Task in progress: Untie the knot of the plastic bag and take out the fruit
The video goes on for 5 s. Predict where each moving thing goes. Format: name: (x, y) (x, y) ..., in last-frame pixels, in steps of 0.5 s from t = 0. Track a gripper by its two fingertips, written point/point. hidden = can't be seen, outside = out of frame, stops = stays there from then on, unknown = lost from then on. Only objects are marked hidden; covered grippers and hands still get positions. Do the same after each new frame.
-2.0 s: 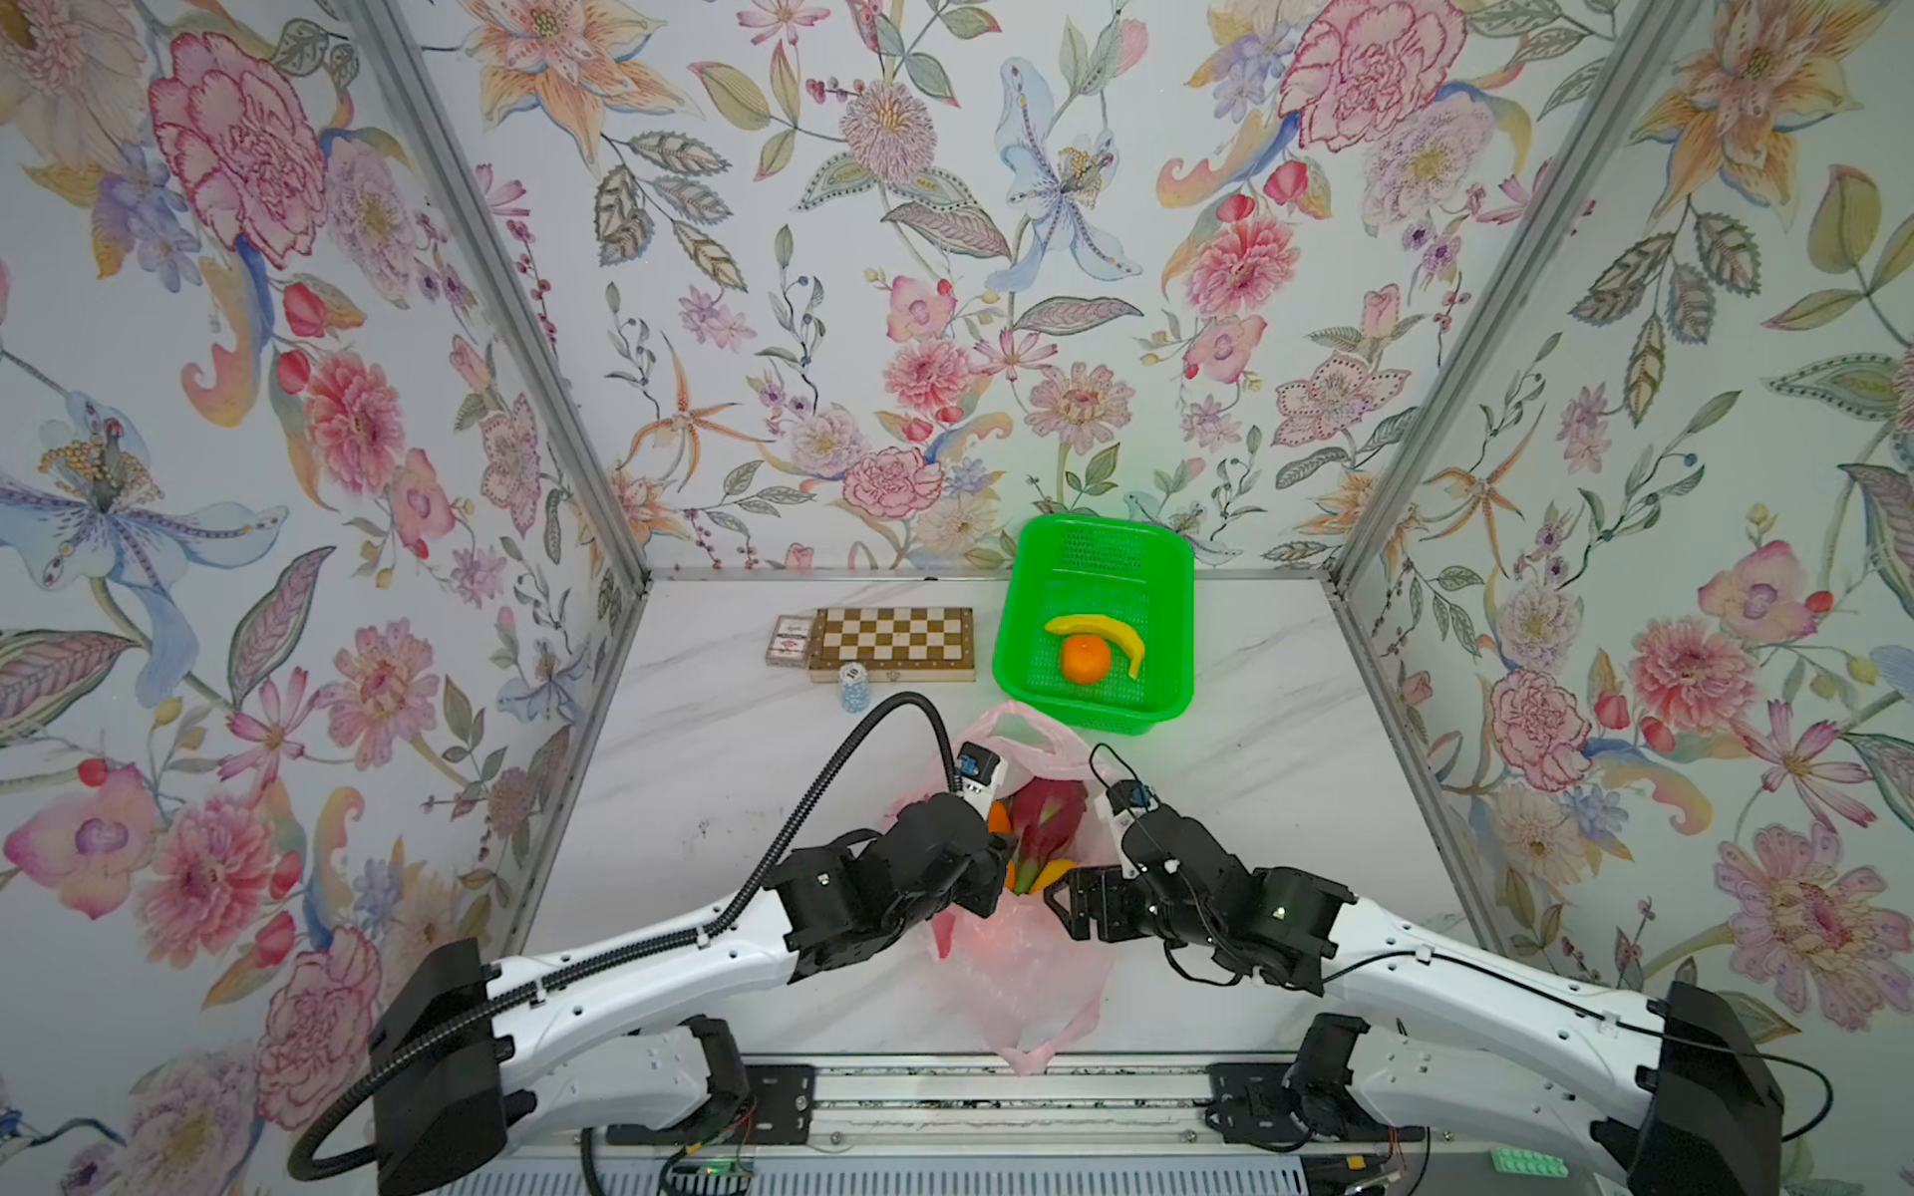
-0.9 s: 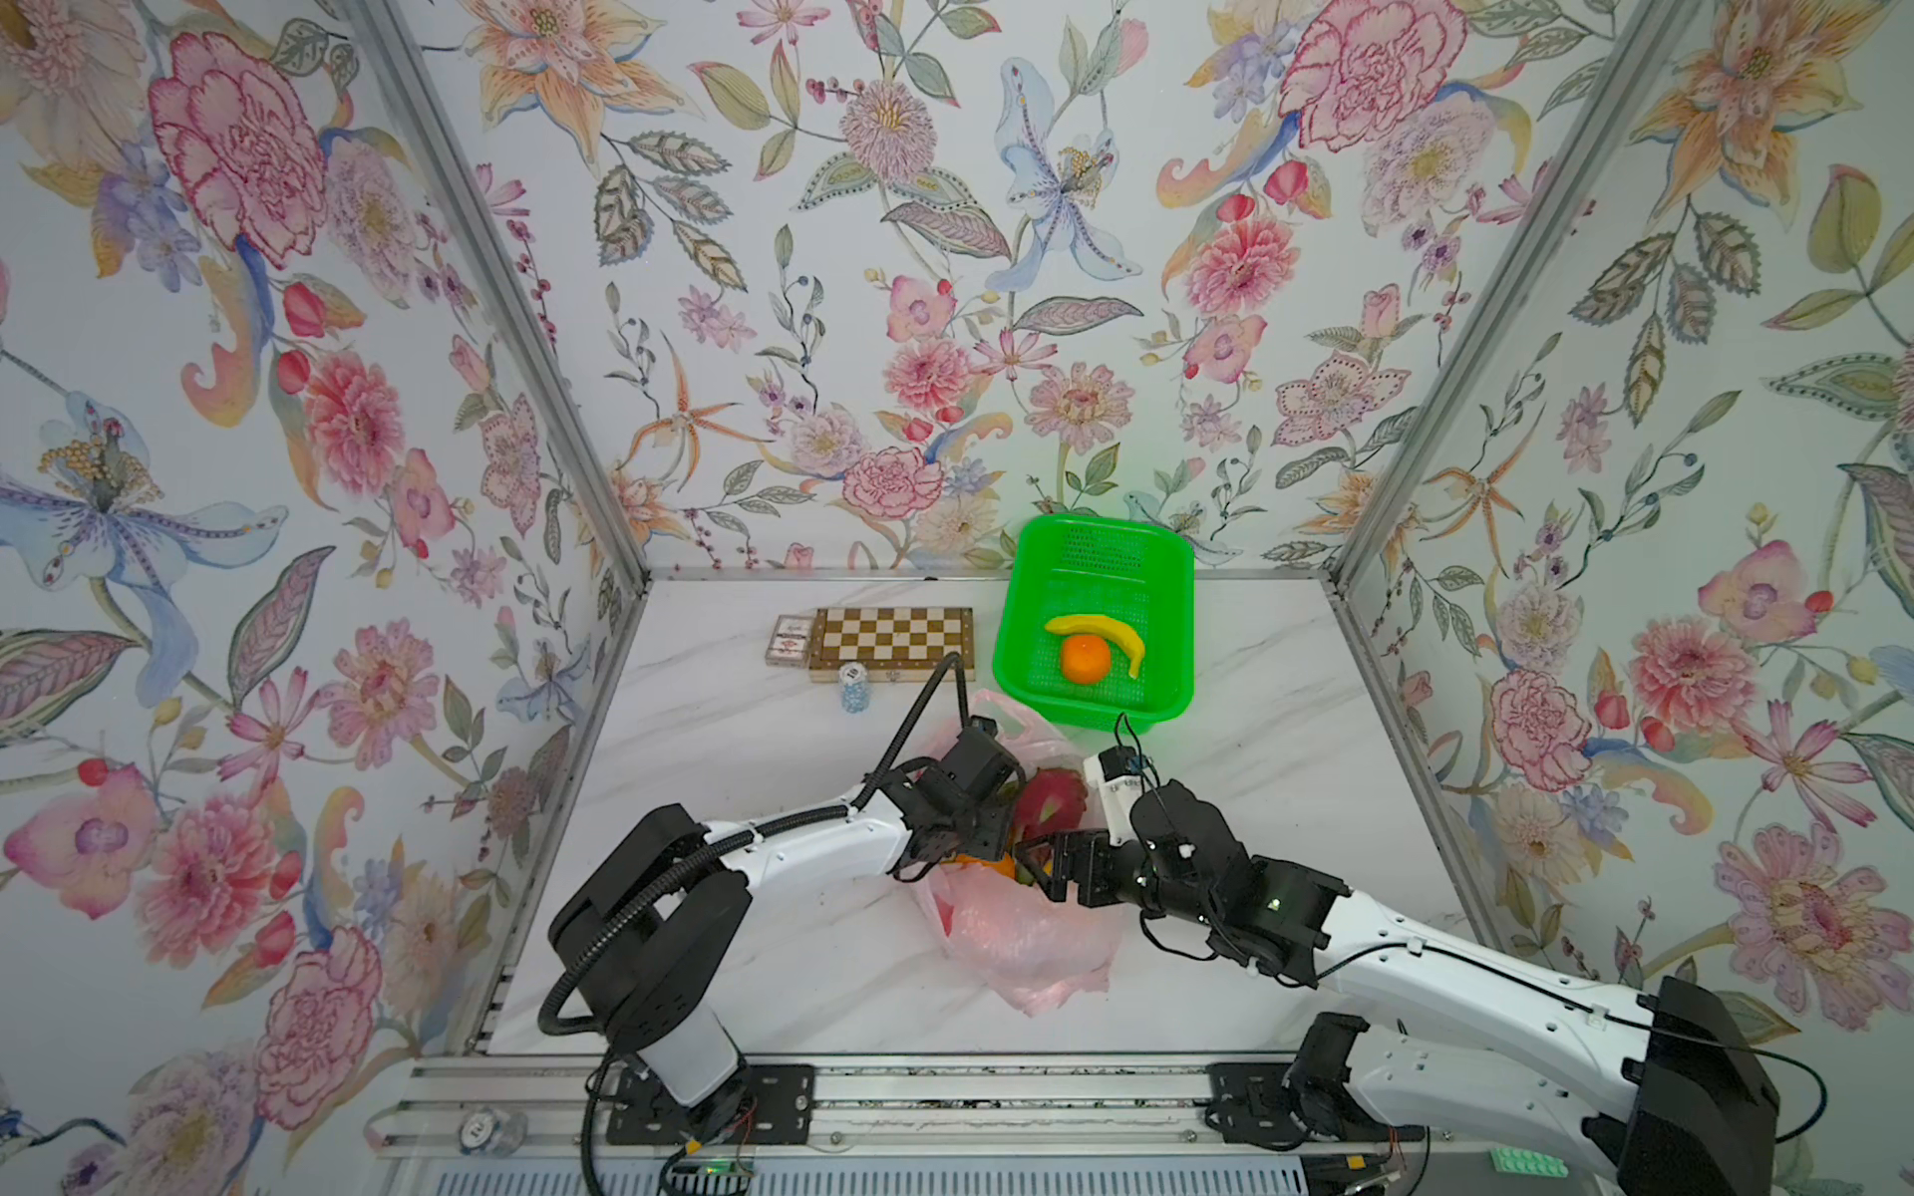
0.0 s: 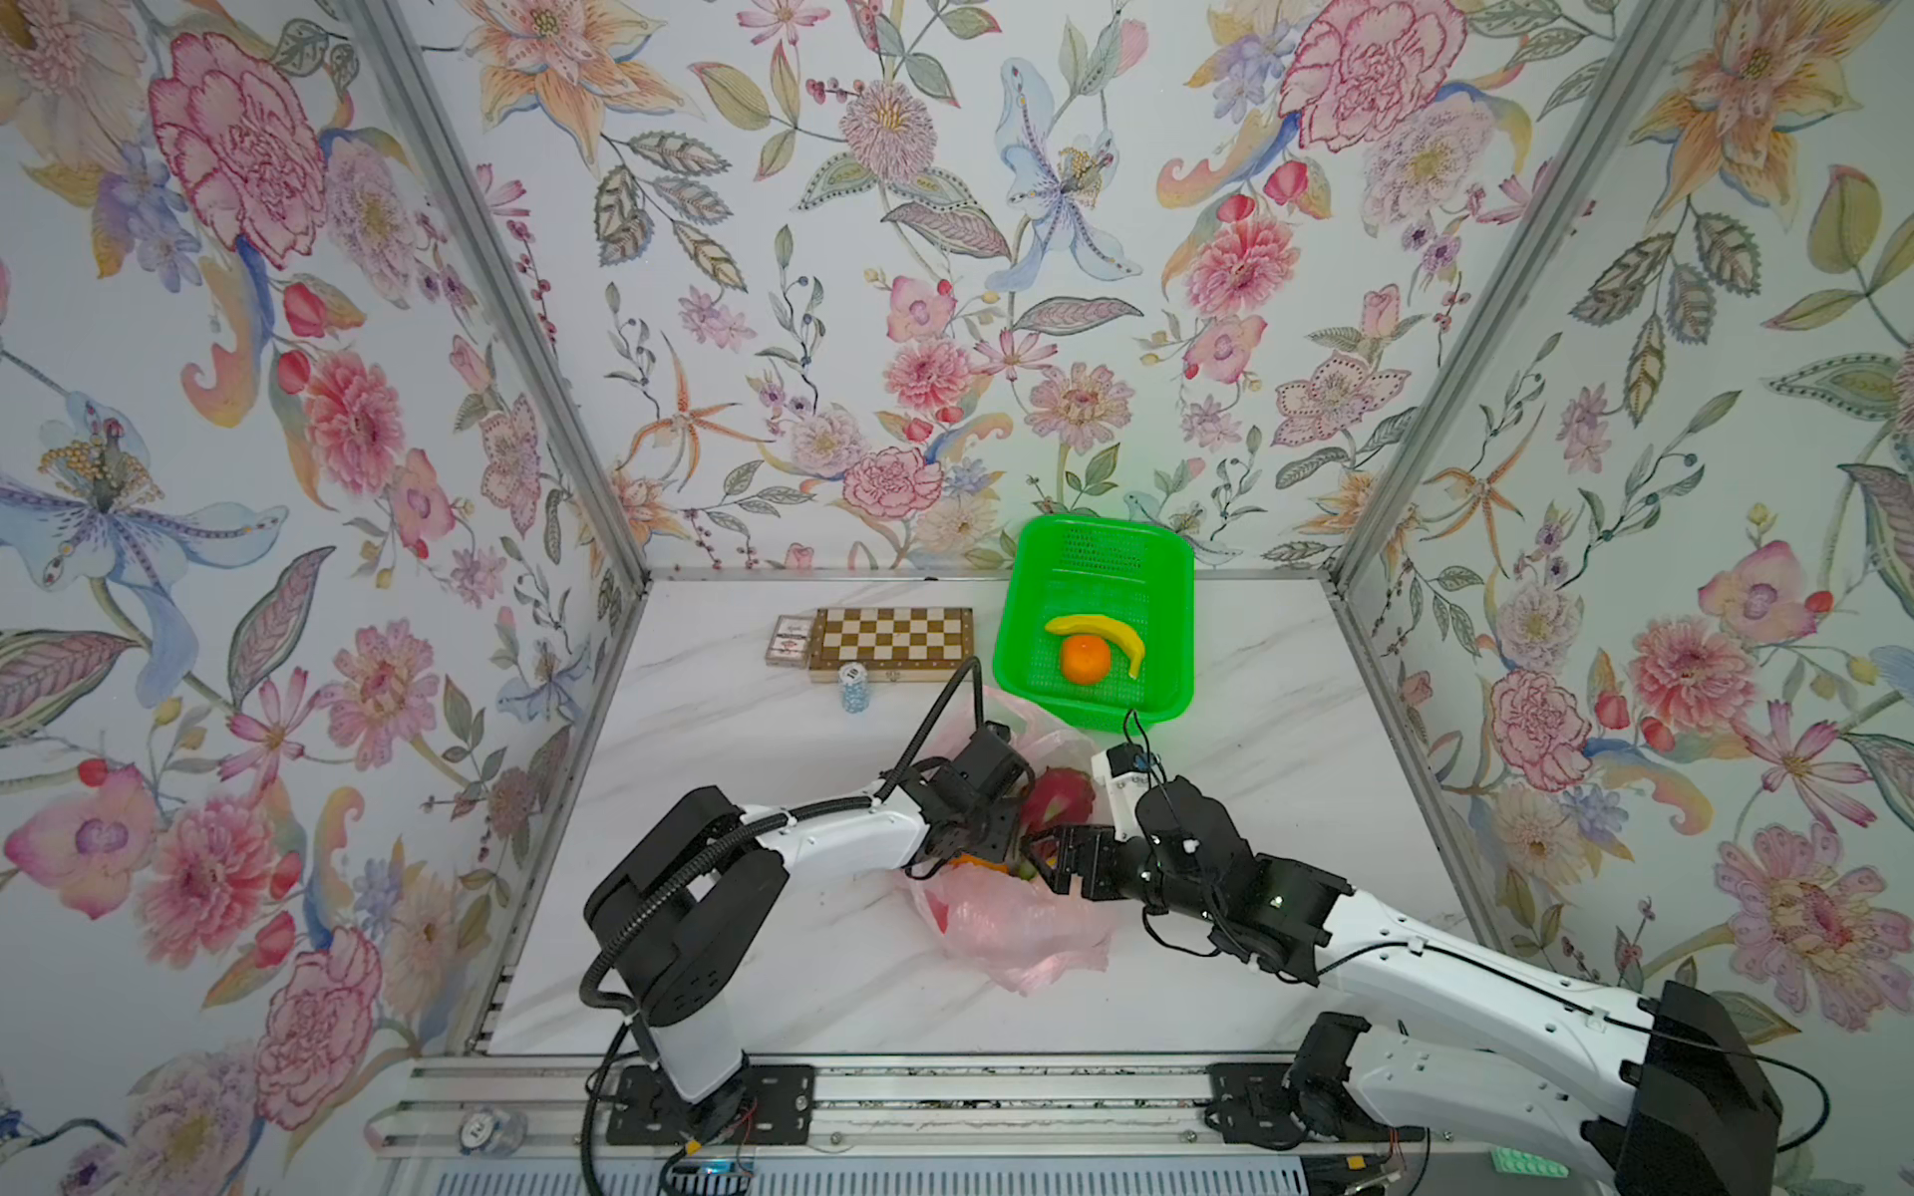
orange fruit: hidden (1008, 804) (1014, 804) (1022, 790) (1031, 793) (1041, 795) (1114, 685) (1150, 638) (1133, 675) (1123, 692) (1120, 698)
robot's left gripper: (970, 816)/(1005, 828) (983, 806)/(1018, 820) (998, 800)/(1028, 824) (1017, 775)/(1041, 813) (1023, 785)/(1043, 829) (1010, 760)/(1048, 830) (986, 726)/(1044, 793) (1012, 698)/(1074, 759) (1002, 715)/(1063, 774) (988, 730)/(1049, 790) (988, 738)/(1042, 788)
robot's right gripper: (1022, 844)/(1075, 845) (1024, 828)/(1076, 832) (1044, 796)/(1088, 808) (1038, 791)/(1068, 798) (1013, 805)/(1035, 806) (1029, 792)/(1048, 792) (1135, 645)/(1160, 657) (1124, 619)/(1158, 631) (1108, 678)/(1149, 681) (1084, 687)/(1139, 684) (1095, 633)/(1161, 631)

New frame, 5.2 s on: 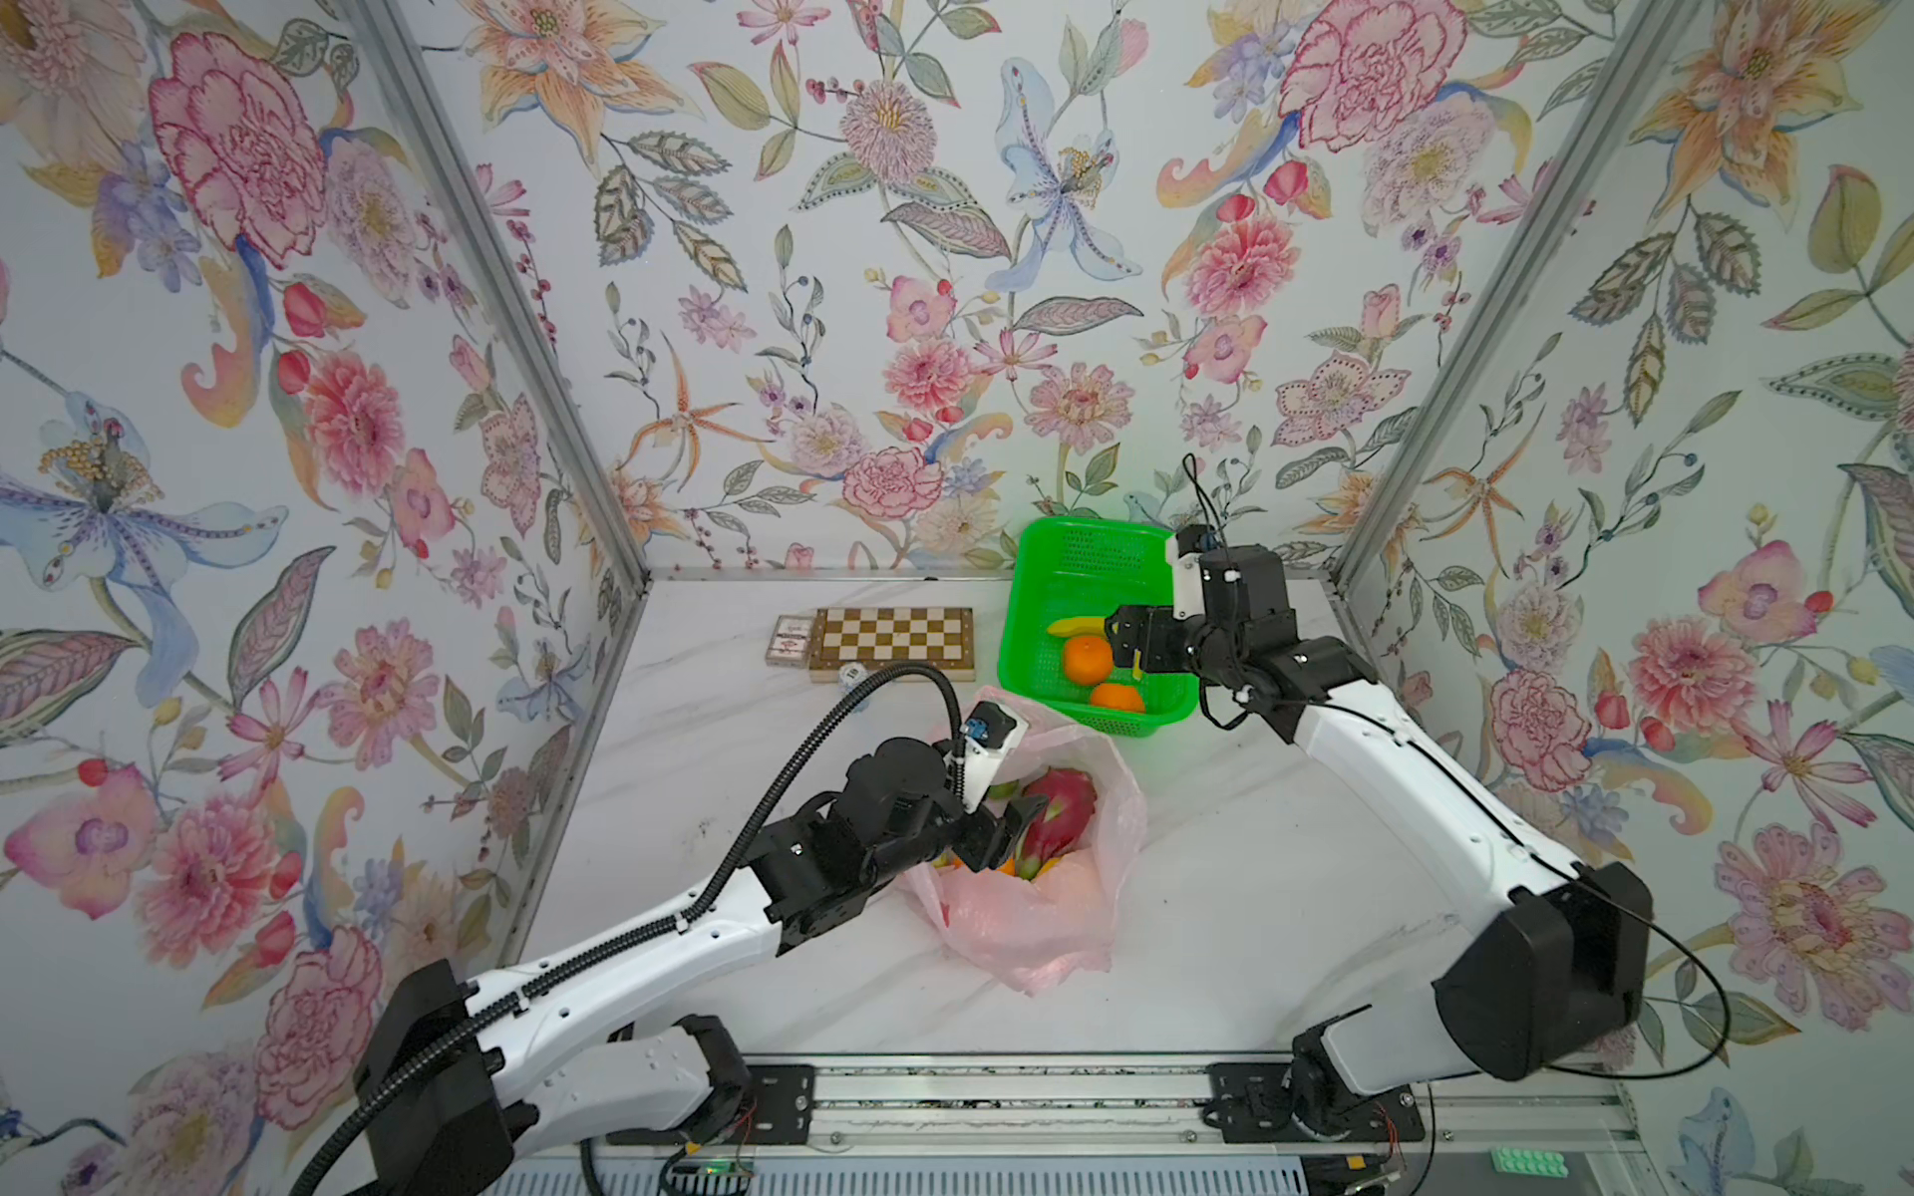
red dragon fruit: (1056, 819) (1056, 819) (1056, 819) (1057, 819) (1059, 819) (1061, 817) (1076, 807) (1089, 779) (1097, 744) stops
robot's left gripper: (1001, 759)/(1047, 801) (1008, 793)/(1049, 815) (1026, 782)/(1082, 810) (1020, 785)/(1087, 819) (1027, 794)/(1085, 825) (1037, 798)/(1085, 827) (1049, 798)/(1095, 831) (1075, 767)/(1118, 810) (1085, 723)/(1129, 772) stops
robot's right gripper: (1108, 624)/(1178, 625) (1106, 754)/(1173, 761) (1086, 830)/(1145, 846) (1091, 832)/(1151, 850) (1092, 832)/(1151, 851) (1114, 821)/(1147, 833) (1132, 795)/(1165, 811) (1128, 783)/(1174, 805) (1150, 727)/(1197, 754) (1153, 691)/(1179, 702) (1076, 719)/(1107, 729)

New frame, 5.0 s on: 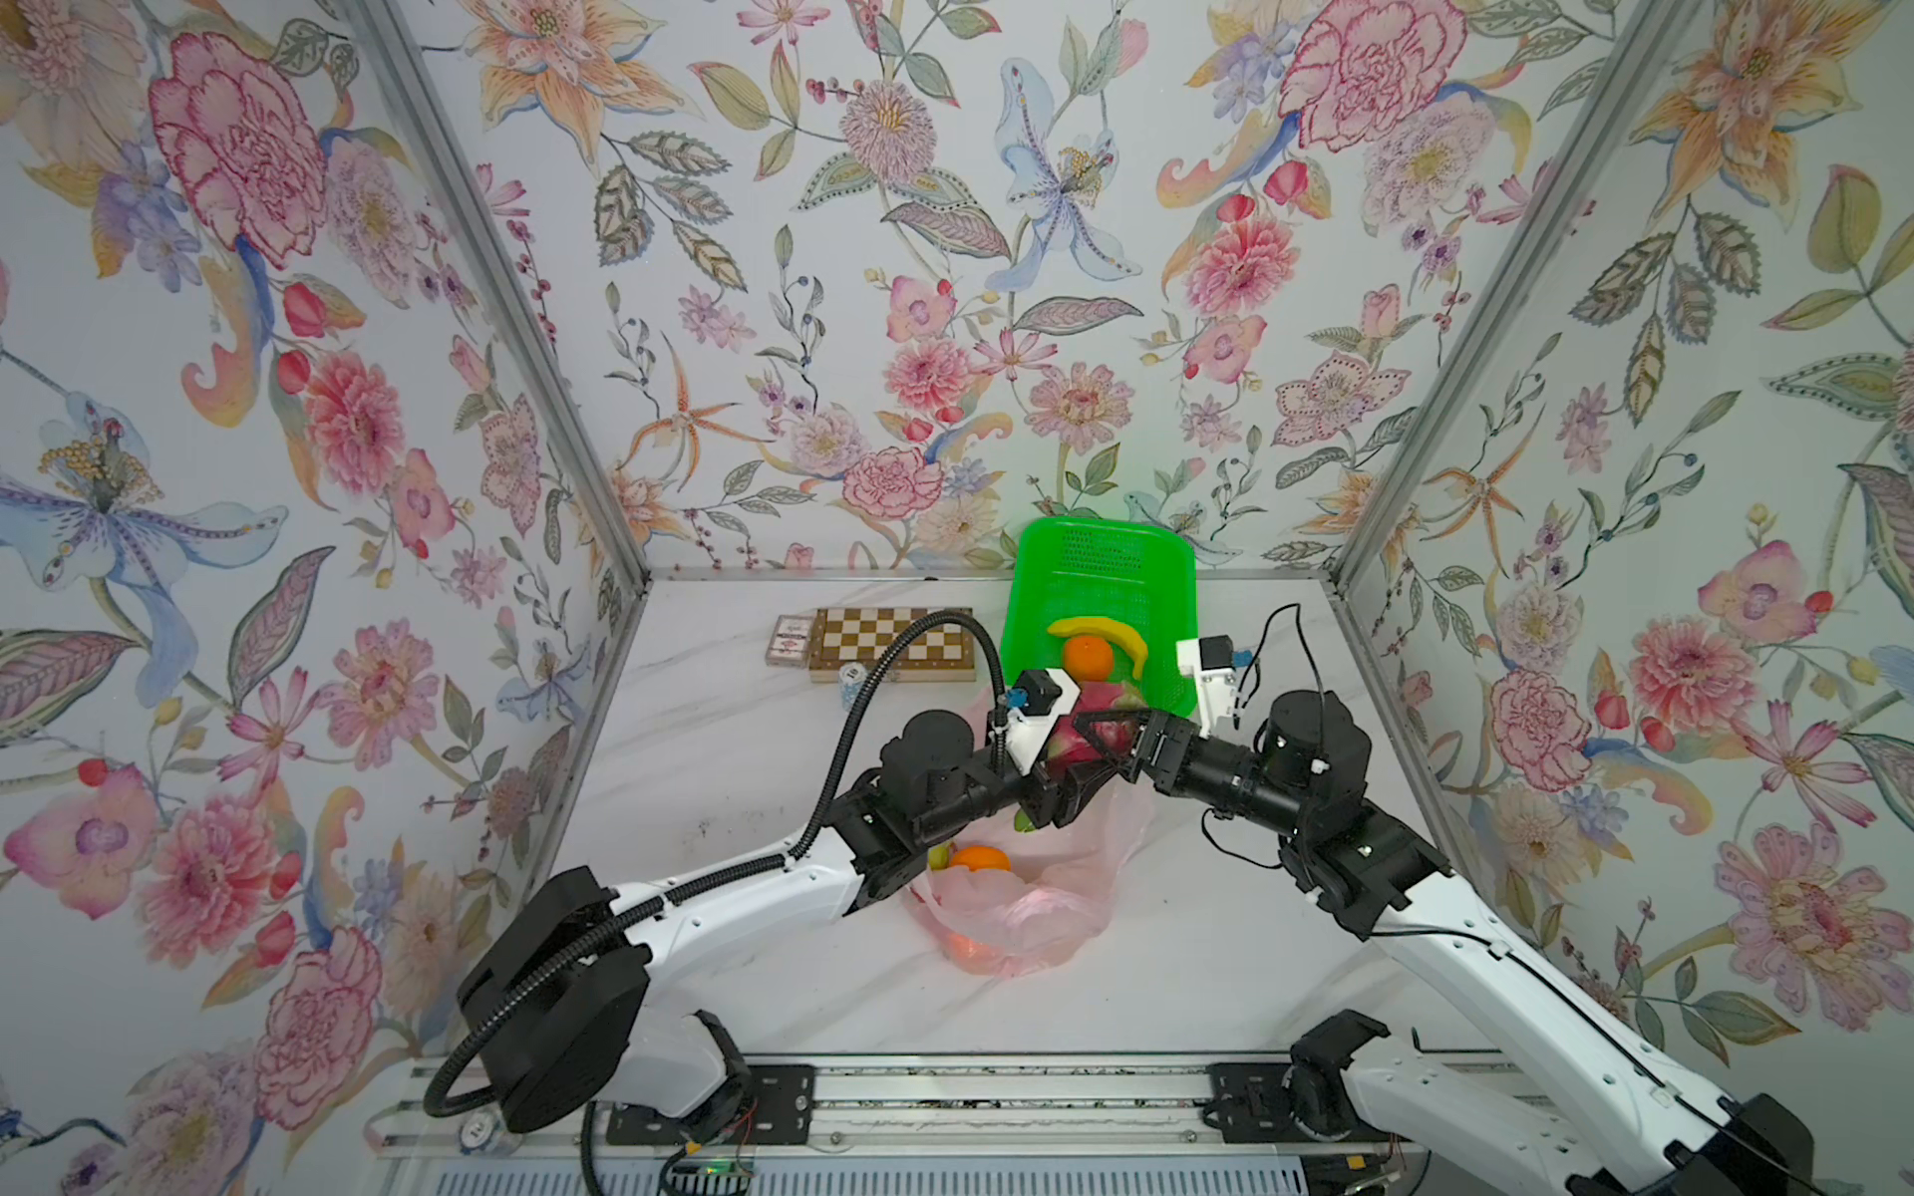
red dragon fruit: (1092, 730) (1096, 725) (1136, 644) (1139, 595) (1099, 625) (1079, 618) (1085, 608) (1109, 602) (1114, 591) (1074, 580) (1077, 580)
robot's left gripper: (1084, 710)/(1124, 760) (1076, 705)/(1129, 768) (1010, 685)/(1077, 734) (988, 650)/(1061, 693) (1006, 643)/(1079, 681) (1016, 639)/(1088, 678) (1005, 653)/(1077, 693) (1003, 662)/(1068, 699) (1004, 734)/(1044, 759) (962, 842)/(994, 863) (935, 878)/(973, 905)
robot's right gripper: (1076, 719)/(1107, 729) (1072, 723)/(1097, 729) (1138, 603)/(1167, 622) (1121, 549)/(1156, 571) (1085, 587)/(1117, 606) (1058, 580)/(1089, 601) (1068, 577)/(1108, 606) (1109, 548)/(1154, 579) (1138, 588)/(1187, 609) (1034, 774)/(1075, 774) (1004, 909)/(1048, 891)

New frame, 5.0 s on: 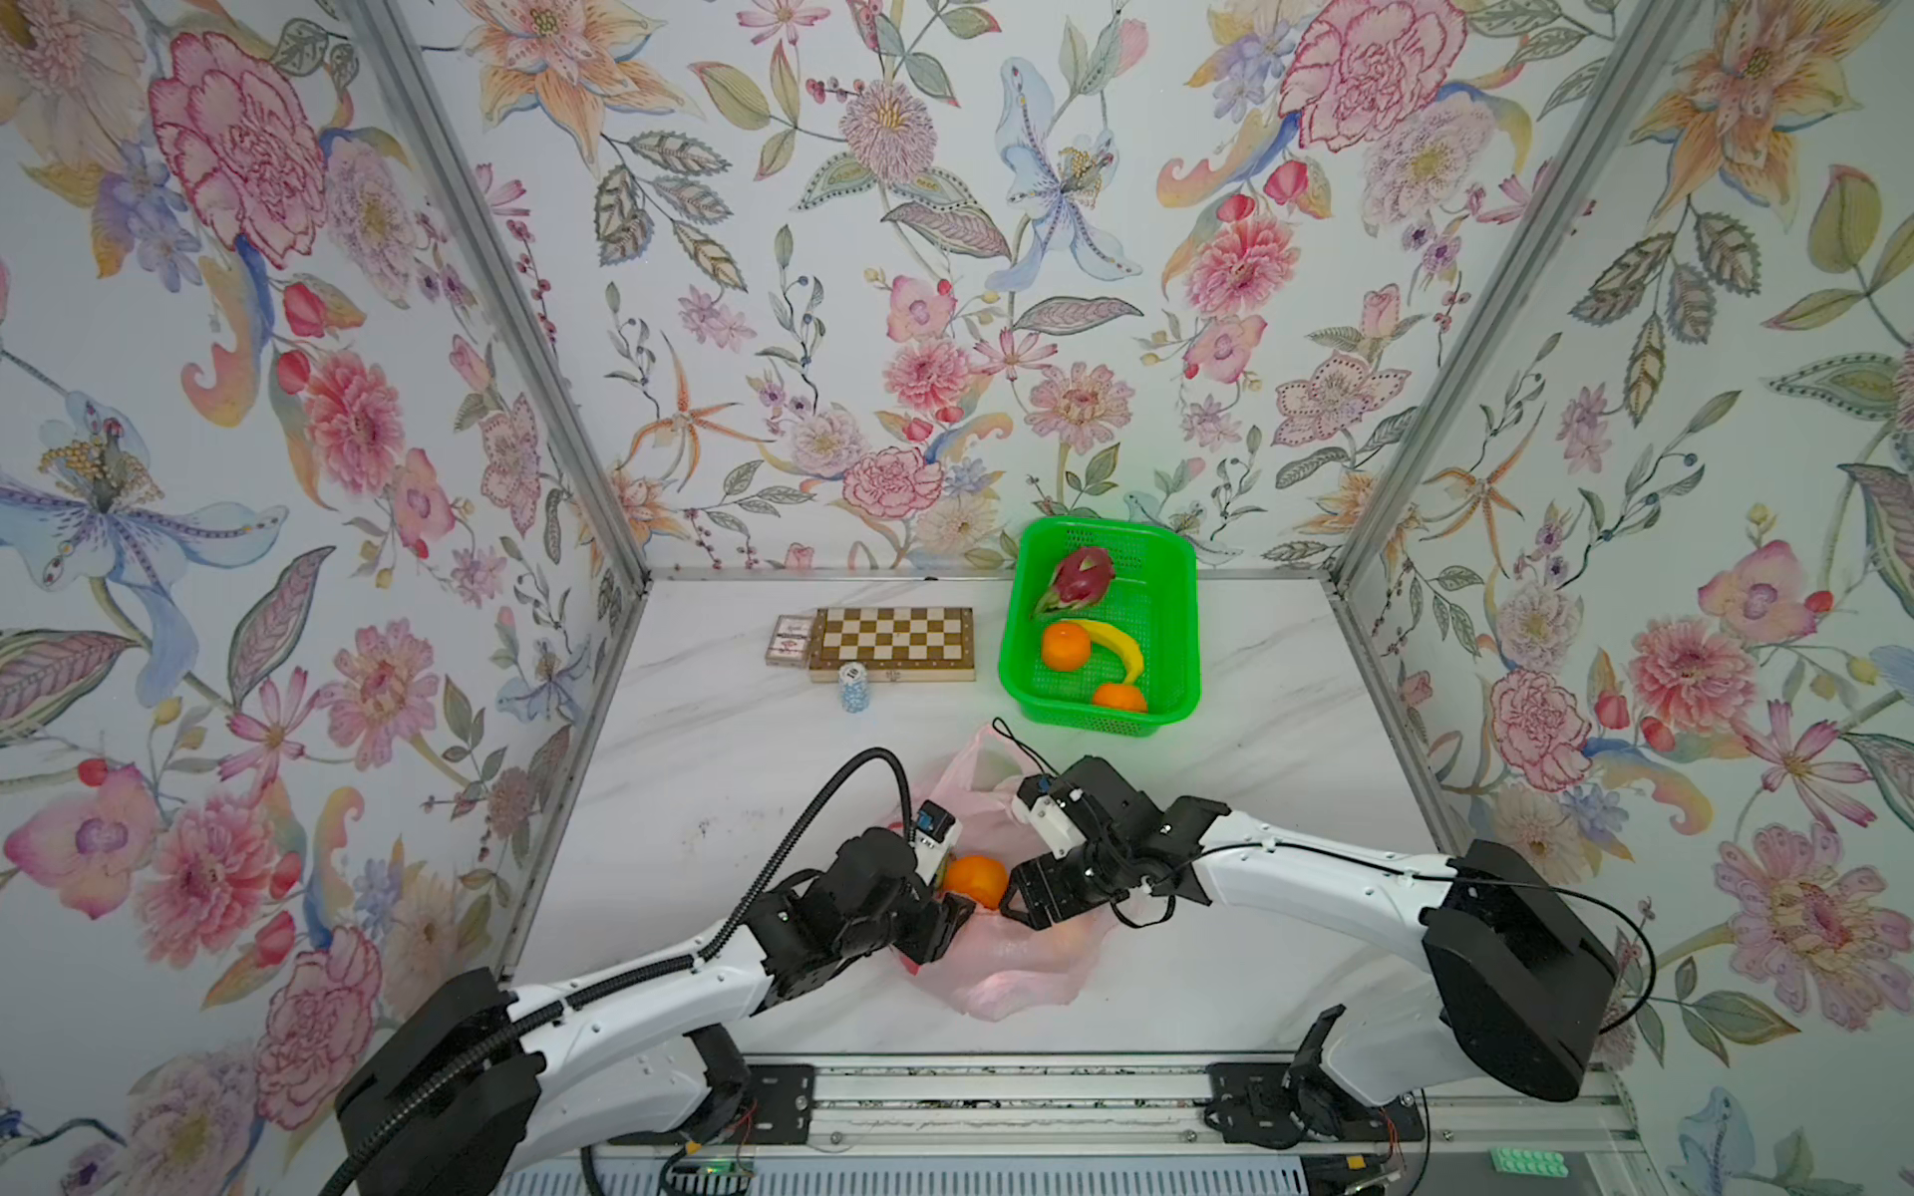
orange fruit: (975, 879) (981, 879) hidden hidden hidden (990, 834) (1002, 755) (1036, 678) (1047, 654) stops
robot's left gripper: (936, 881)/(974, 908) (951, 821)/(1002, 850) (949, 837)/(1010, 868) (951, 857)/(996, 881) (964, 846)/(999, 862) (978, 794)/(1012, 810) (993, 715)/(1025, 733) (1032, 625)/(1059, 631) (1042, 611)/(1064, 609) (1041, 610)/(1065, 607) (1001, 598)/(1051, 600)
robot's right gripper: (1003, 909)/(1047, 891) (1004, 901)/(1048, 880) (1012, 910)/(1056, 890) (1015, 906)/(1062, 885) (1038, 846)/(1095, 832) (1057, 773)/(1104, 769) (1079, 707)/(1116, 709) (1071, 689)/(1112, 654) (1020, 695)/(1060, 641) (1003, 681)/(1032, 639) (1016, 666)/(1039, 636)

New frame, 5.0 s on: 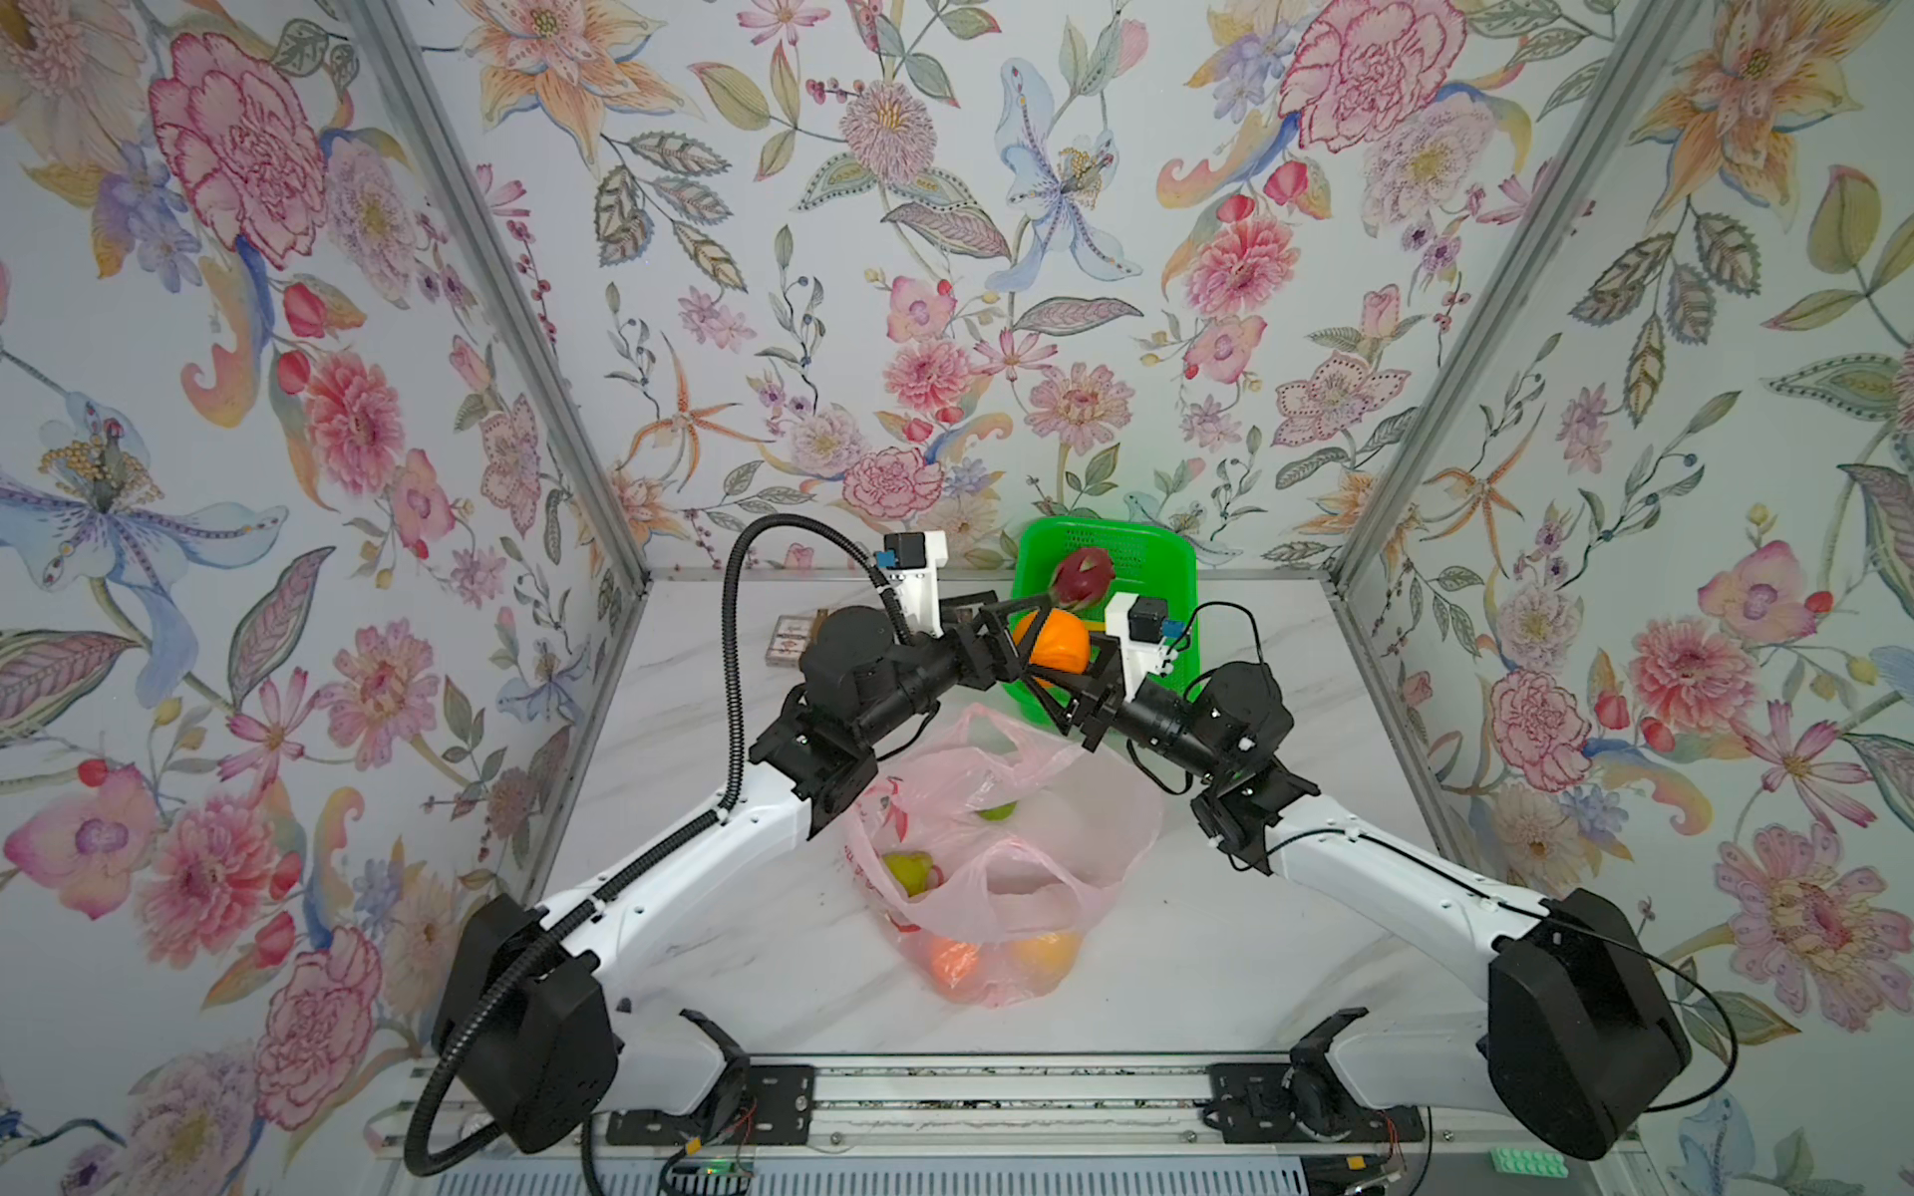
orange fruit: (1053, 643) (1101, 624) (1133, 622) (1142, 645) (1145, 666) stops
robot's left gripper: (996, 595)/(1048, 599) (948, 635)/(1012, 667) (952, 655)/(1013, 693) (972, 665)/(1027, 710) (972, 667)/(1027, 712) (951, 674)/(1004, 702) (945, 753)/(974, 762) (901, 847)/(930, 852) (861, 882)/(898, 885) (876, 798)/(919, 802) (902, 823)/(940, 838)
robot's right gripper: (1019, 663)/(1043, 634) (1102, 586)/(1128, 580) (1116, 623)/(1147, 631) (1127, 662)/(1161, 667) (1115, 672)/(1164, 677) (1118, 618)/(1177, 626) (1073, 673)/(1129, 676) (1005, 830)/(1046, 809) (970, 962)/(1005, 922) (969, 951)/(1009, 913) (944, 964)/(985, 923)

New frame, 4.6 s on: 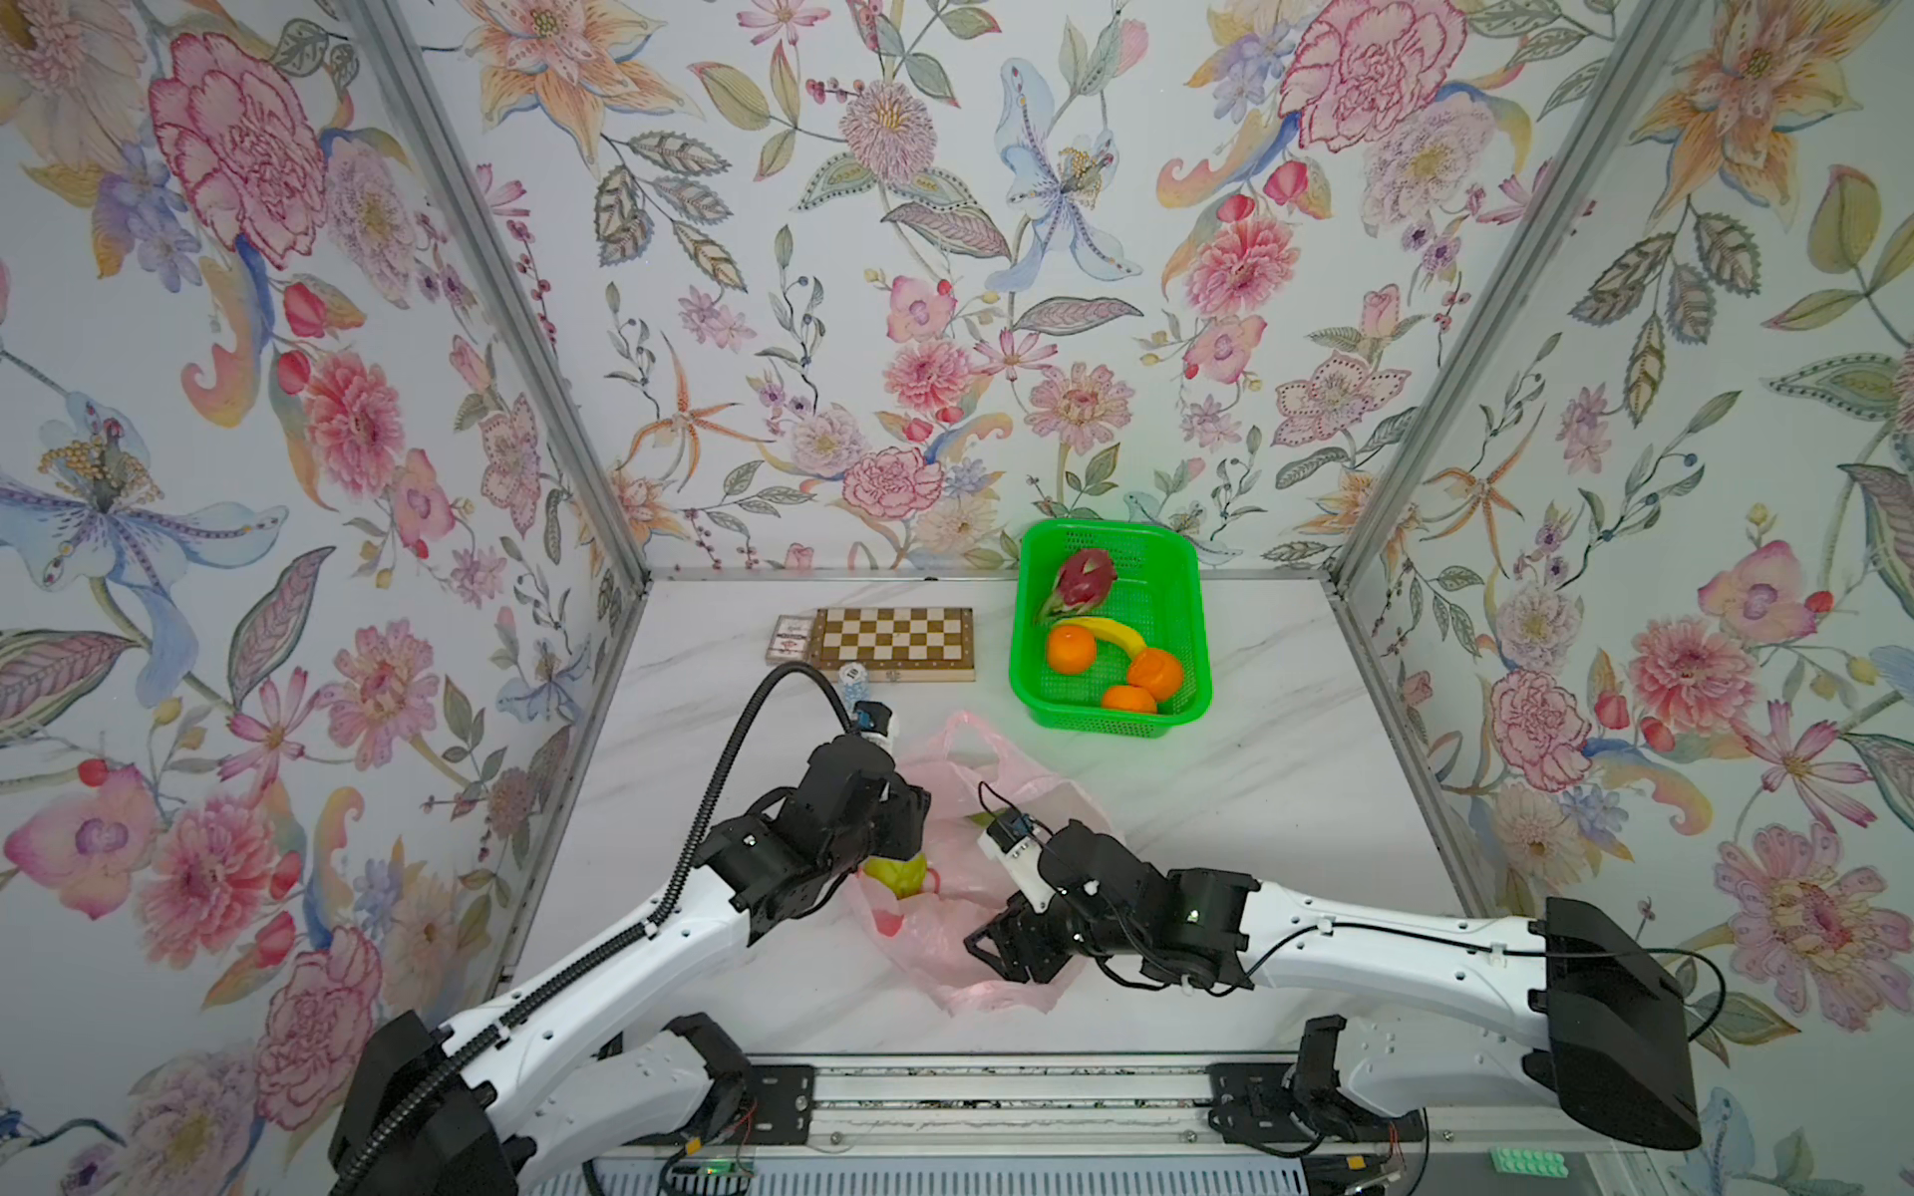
green pear: (894, 870) hidden hidden hidden hidden (936, 816) (956, 779) (982, 742) (1007, 730) (1042, 708) (1108, 658)
robot's left gripper: (888, 794)/(930, 800) (897, 827)/(937, 843) (877, 842)/(924, 866) (881, 846)/(919, 867) (895, 835)/(925, 851) (925, 805)/(954, 823) (951, 775)/(977, 800) (977, 713)/(1001, 750) (1003, 722)/(1020, 766) (983, 690)/(1023, 775) (951, 699)/(1005, 784)
robot's right gripper: (968, 945)/(1008, 908) (938, 966)/(979, 925) (929, 952)/(974, 911) (931, 936)/(981, 896) (958, 863)/(1012, 836) (994, 791)/(1049, 788) (1028, 741)/(1078, 750) (1010, 734)/(1051, 734) (985, 734)/(1009, 734) (990, 717)/(1012, 716) (1085, 640)/(1118, 649)

